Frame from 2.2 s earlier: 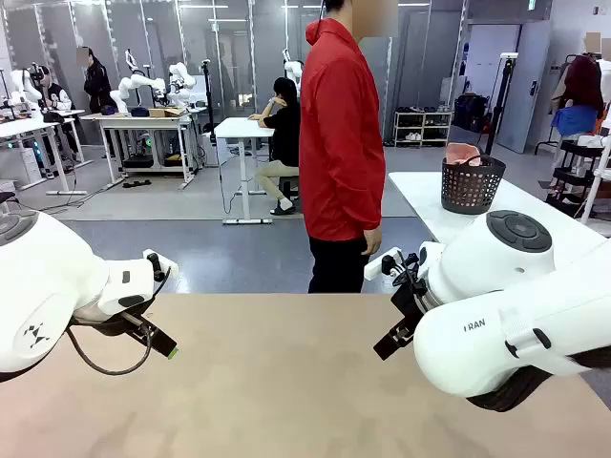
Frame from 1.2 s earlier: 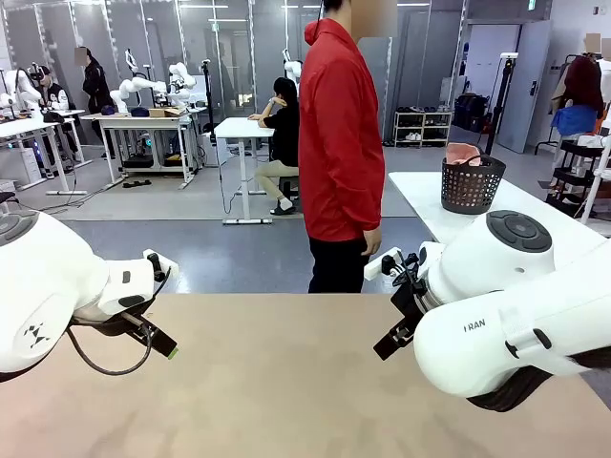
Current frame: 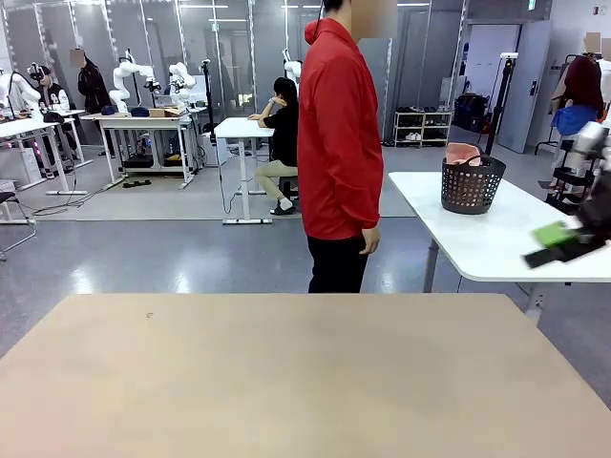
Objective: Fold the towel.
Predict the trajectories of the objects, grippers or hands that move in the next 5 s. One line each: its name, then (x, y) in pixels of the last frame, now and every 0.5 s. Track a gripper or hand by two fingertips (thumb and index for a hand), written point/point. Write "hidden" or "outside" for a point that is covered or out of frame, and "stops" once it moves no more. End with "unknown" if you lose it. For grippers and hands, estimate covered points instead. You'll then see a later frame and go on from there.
black perforated basket: (473, 185) (473, 185) (473, 185) (472, 184) (459, 184) (401, 208) (383, 229) (386, 245) (424, 270) (463, 294) (460, 295)
pink towel: (467, 172) (467, 172) (467, 172) (466, 171) (454, 173) (399, 198) (381, 219) (384, 236) (424, 267) (463, 298) (465, 276)
hand on the left: (377, 247)/(366, 254) (374, 243)/(364, 250) (420, 204)/(414, 212) (458, 171)/(457, 181) (448, 170)/(451, 187) (368, 189)/(368, 206) (347, 193)/(341, 213) (353, 200)/(344, 224) (406, 234)/(398, 254) (458, 268)/(452, 283) (464, 252)/(469, 267)
hand on the right: outside outside outside outside outside (387, 175)/(394, 179) (380, 186)/(390, 190) (384, 199)/(395, 205) (418, 220)/(427, 222) (453, 240)/(459, 239) (450, 235)/(458, 238)
robot's right gripper: (531, 267)/(542, 243) outside outside stops

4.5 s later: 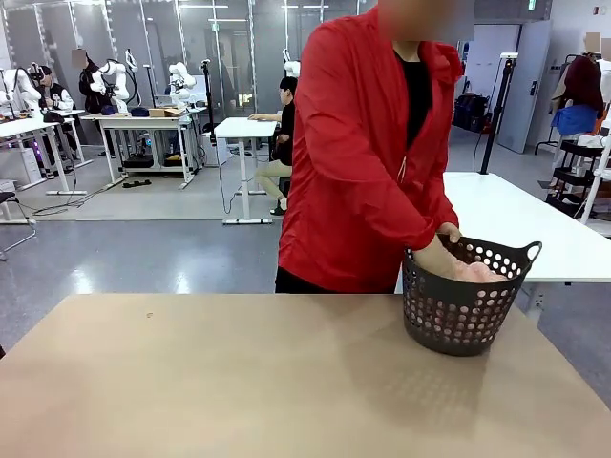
pink towel: (463, 298) (465, 276) (364, 215) (279, 242) (268, 346) (271, 335) (272, 311) (271, 300) (269, 300) (263, 291) (268, 284)
hand on the left: (458, 268)/(452, 283) (464, 252)/(469, 267) (338, 166)/(339, 181) (260, 184)/(250, 201) (285, 301)/(269, 315) (282, 269)/(274, 278) (263, 221)/(266, 231) (217, 234)/(221, 247) (172, 229)/(179, 247) (151, 214)/(158, 237) (158, 205)/(161, 228)
hand on the right: (453, 240)/(459, 239) (450, 235)/(458, 238) (459, 239)/(465, 239) (463, 231)/(474, 231) (411, 234)/(428, 241) (339, 271)/(348, 284) (339, 270)/(339, 285) (347, 217)/(339, 231) (357, 226)/(350, 239) (365, 217)/(357, 232) (379, 205)/(371, 222)

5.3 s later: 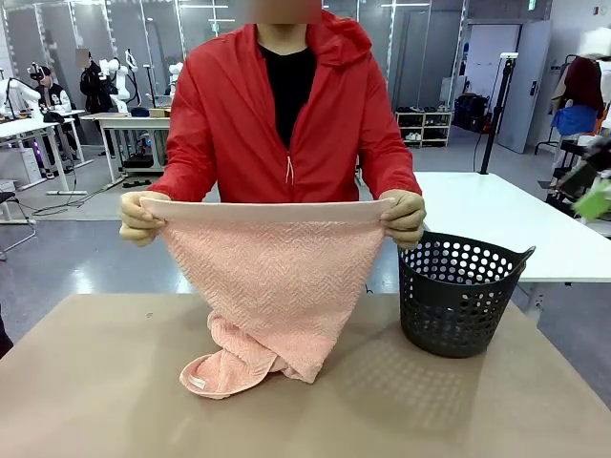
hand on the left: (164, 200)/(164, 223) (166, 190)/(169, 214) (169, 193)/(170, 217) (169, 193)/(171, 218) (170, 192)/(172, 218) (169, 190)/(171, 215) (167, 187)/(169, 213) (165, 186)/(168, 212) (166, 186)/(168, 211) (166, 187)/(169, 212) (178, 213)/(182, 237)
hand on the right: (389, 198)/(381, 217) (399, 197)/(393, 215) (403, 199)/(397, 218) (405, 198)/(400, 217) (406, 197)/(402, 215) (406, 195)/(401, 213) (405, 193)/(399, 211) (405, 190)/(398, 209) (404, 189)/(397, 207) (403, 189)/(396, 206) (395, 208)/(387, 226)
robot's left gripper: outside (35, 239)/(44, 196) (35, 241)/(46, 199) (74, 217)/(90, 169) (147, 214)/(167, 172) (173, 215)/(191, 179) (188, 223)/(200, 190) (196, 229)/(200, 218) (198, 226)/(198, 224) stops
robot's right gripper: (567, 196)/(583, 215) (499, 190)/(511, 227) (493, 191)/(507, 229) (457, 172)/(472, 212) (409, 156)/(419, 194) (383, 171)/(392, 207) (371, 184)/(378, 217) (364, 207)/(370, 234) (362, 217)/(364, 235) (361, 226)/(362, 229) (362, 228)/(362, 229)

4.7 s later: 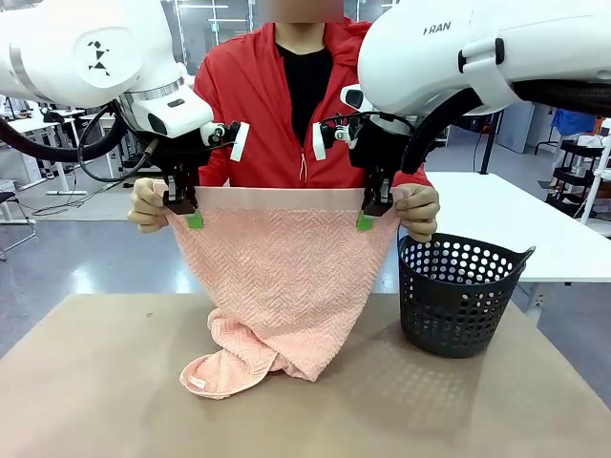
pink towel: (282, 275) (281, 276) (281, 275) (282, 269) (284, 253) (278, 278) (269, 272) (280, 267) (279, 264) (284, 257) (283, 257)
hand on the left: (166, 187)/(169, 212) (186, 231)/(191, 254) (214, 277)/(216, 295) (246, 291)/(245, 304) (267, 199)/(271, 215) (250, 215)/(258, 232) (246, 189)/(251, 202) (299, 167)/(299, 182) (294, 163)/(293, 176) (285, 168)/(287, 178) (254, 178)/(254, 193)
hand on the right: (403, 189)/(396, 206) (390, 221)/(381, 239) (363, 258)/(351, 278) (331, 275)/(316, 293) (320, 210)/(306, 218) (316, 208)/(301, 219) (302, 198)/(286, 209) (297, 169)/(312, 186) (301, 165)/(304, 183) (312, 162)/(315, 176) (316, 158)/(319, 172)

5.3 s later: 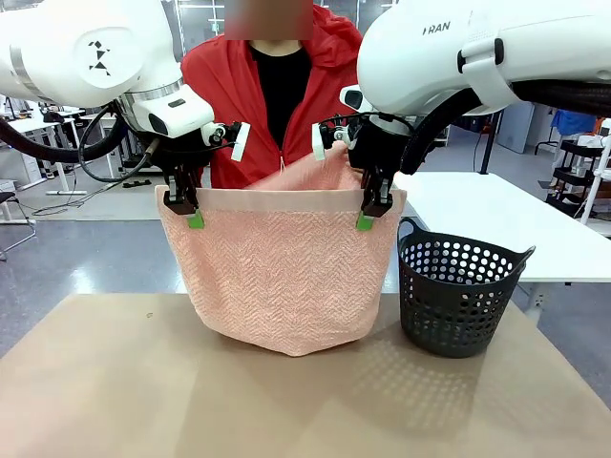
pink towel: (284, 256) (277, 198) (282, 230) (282, 275) (283, 275) (284, 276) (286, 271) (289, 265) (290, 262) (286, 260) (283, 260)
hand on the left: (203, 198)/(210, 216) (191, 59)/(192, 74) (171, 154)/(175, 174) (165, 186)/(161, 201) (166, 187)/(166, 204) (166, 187)/(171, 206) (172, 179)/(176, 197) (177, 172)/(180, 188) (176, 168)/(179, 184) (170, 165)/(173, 180) (166, 163)/(169, 178)
hand on the right: (348, 150)/(350, 167) (358, 43)/(349, 62) (375, 155)/(372, 172) (397, 185)/(407, 205) (398, 186)/(399, 205) (398, 186)/(391, 204) (400, 180)/(392, 197) (401, 174)/(393, 190) (403, 171)/(395, 184) stops
robot's left gripper: (199, 226)/(199, 225) (199, 226)/(199, 225) (199, 226)/(199, 225) (199, 226)/(199, 225) (199, 226)/(199, 225) (198, 230)/(200, 221) (190, 228)/(201, 197) (176, 174)/(186, 139) (181, 171)/(191, 130) (196, 186)/(207, 151) (213, 202)/(217, 191)
robot's right gripper: (362, 228)/(362, 229) (362, 228)/(362, 229) (362, 228)/(362, 229) (362, 228)/(362, 229) (362, 228)/(362, 229) (361, 227)/(362, 230) (367, 196)/(371, 226) (382, 142)/(386, 179) (377, 132)/(380, 174) (365, 151)/(368, 189) (360, 181)/(362, 203)

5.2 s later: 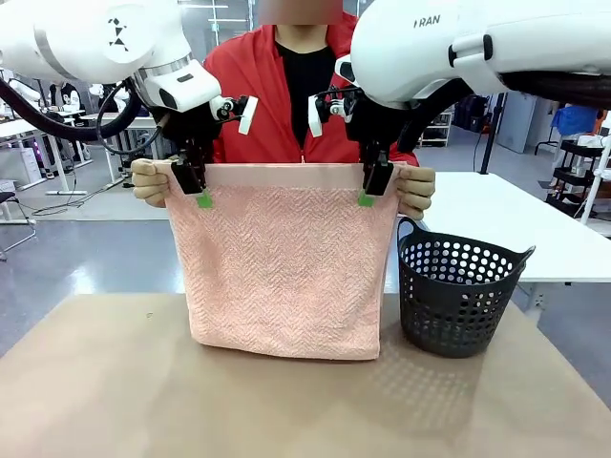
pink towel: (283, 260) (282, 256) (281, 256) (281, 254) (281, 244) (281, 234) (280, 204) (279, 205) (279, 217) stops
hand on the left: (165, 163)/(168, 178) (163, 159)/(166, 174) (177, 209)/(184, 226) (197, 276)/(208, 296) (196, 254)/(204, 274) (195, 232)/(201, 252) (185, 164)/(187, 180) (173, 144)/(163, 160) (167, 152)/(155, 172) (169, 153)/(169, 172) (171, 153)/(174, 169)
hand on the right: (402, 166)/(395, 182) (401, 163)/(395, 178) (389, 216)/(383, 235) (373, 285)/(366, 309) (378, 255)/(373, 277) (383, 224)/(380, 245) (389, 160)/(388, 177) (391, 146)/(398, 169) (393, 158)/(396, 186) (394, 159)/(385, 181) (395, 159)/(386, 176)

